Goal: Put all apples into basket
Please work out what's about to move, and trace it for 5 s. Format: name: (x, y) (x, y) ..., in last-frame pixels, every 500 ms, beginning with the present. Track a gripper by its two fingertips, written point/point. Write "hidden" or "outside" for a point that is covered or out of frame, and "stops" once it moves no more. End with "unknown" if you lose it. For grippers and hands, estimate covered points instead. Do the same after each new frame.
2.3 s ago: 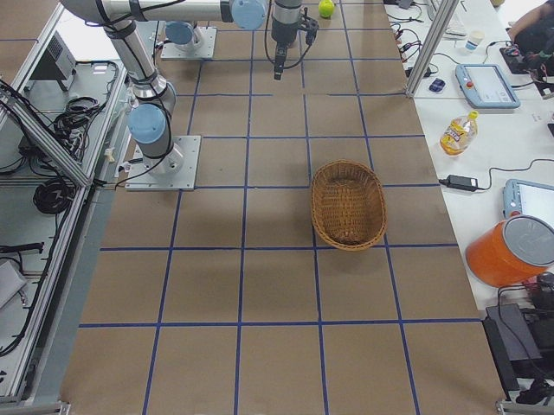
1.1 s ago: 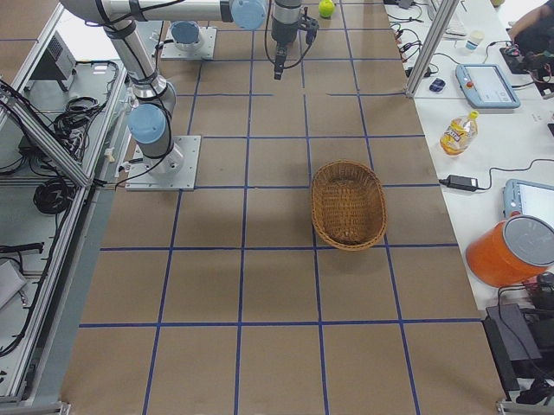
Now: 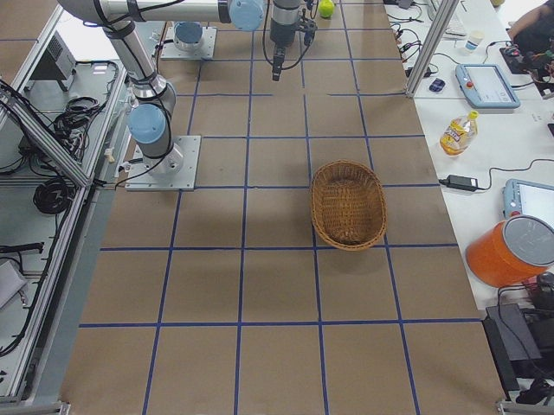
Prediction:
red-yellow apple: hidden hidden hidden (305, 78) (306, 87) (309, 88) stops
robot's left gripper: (287, 28)/(288, 36) (289, 31)/(291, 37) (302, 40)/(305, 47) (306, 72)/(310, 79) (311, 74)/(315, 83) (320, 21)/(323, 30) outside/(304, 2) outside (288, 3)/(282, 8) (286, 12)/(281, 18) (291, 5)/(288, 12)
robot's right gripper: (279, 64)/(276, 80) (278, 64)/(275, 81) (278, 64)/(275, 81) (278, 65)/(274, 81) (278, 64)/(275, 81) (281, 67)/(278, 84) (302, 67)/(299, 82) (315, 64)/(309, 78) (315, 69)/(309, 82) (314, 79)/(308, 91) (313, 84)/(307, 95)

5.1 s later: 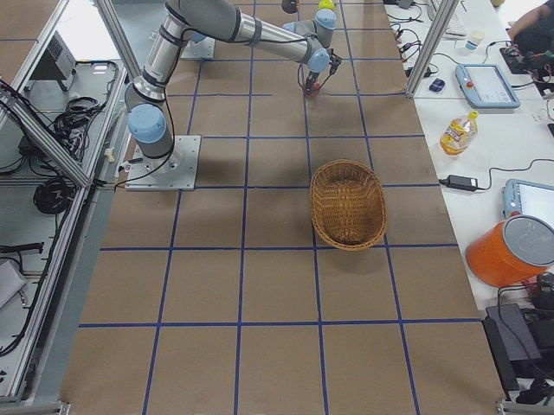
red-yellow apple: (312, 88) (320, 91) (328, 110) (335, 156) (341, 194) (340, 206) (339, 218) (338, 227) stops
dark red apple: (290, 5) hidden hidden hidden (317, 84) stops
robot's left gripper: (296, 3)/(294, 9) (315, 21)/(317, 28) (327, 50)/(330, 58) (322, 70)/(325, 78) (318, 71)/(323, 81) (337, 29)/(341, 37) outside/(335, 4) outside/(329, 7) (327, 3)/(325, 11) (326, 2)/(325, 8) (327, 18)/(328, 25)
robot's right gripper: (313, 84)/(308, 94) (322, 77)/(317, 88) (332, 101)/(327, 115) (338, 148)/(337, 165) (342, 191)/(344, 210) (345, 218)/(349, 237) (346, 214)/(350, 236) (344, 167)/(351, 188) (334, 106)/(342, 124) (316, 70)/(323, 85) (314, 66)/(321, 79)

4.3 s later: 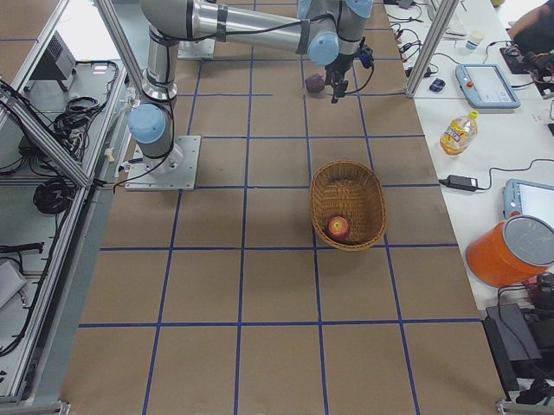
dark red apple: (315, 84) (315, 84) (315, 84) (316, 85) (320, 87) (326, 104) (335, 140) (344, 177) (348, 199) (345, 202) (343, 205)
robot's left gripper: (326, 2)/(325, 9) (327, 11)/(327, 17) (326, 29)/(327, 36) (325, 32)/(326, 39) (324, 32)/(326, 39) (322, 51)/(325, 57) (316, 70)/(317, 80) (314, 74)/(313, 84) (327, 28)/(329, 37) outside outside
robot's right gripper: (322, 77)/(328, 93) (315, 65)/(322, 79) (315, 70)/(321, 83) (314, 77)/(321, 91) (316, 79)/(321, 91) (328, 95)/(332, 109) (340, 138)/(345, 155) (350, 182)/(356, 200) (347, 195)/(354, 214) (345, 193)/(352, 215) (346, 160)/(354, 180)

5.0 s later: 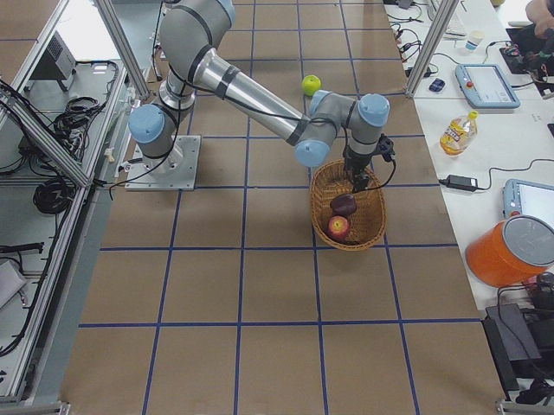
green apple: (312, 85) (312, 85) (312, 85) (312, 85) (312, 85) (312, 85) (311, 85) (311, 86) (316, 88) (324, 101) (336, 138)
robot's right gripper: (346, 159)/(354, 179) (340, 108)/(343, 126) (326, 73)/(330, 88) (319, 62)/(320, 76) (318, 70)/(320, 83) (318, 73)/(319, 87) (315, 77)/(316, 91) (313, 81)/(315, 94) (316, 80)/(318, 92) (330, 96)/(331, 110) (338, 133)/(343, 148)

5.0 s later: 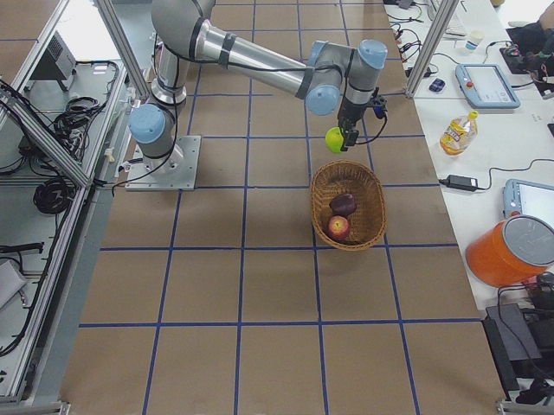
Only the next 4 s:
green apple: (337, 139) (340, 156) (344, 174) (345, 180) stops
robot's right gripper: (339, 134)/(343, 149) (350, 162)/(355, 179) (347, 169)/(352, 187) (342, 157)/(348, 176) (333, 131)/(338, 150) (324, 105)/(328, 124) (307, 70)/(309, 88) (288, 67)/(288, 85) (284, 59)/(283, 77)

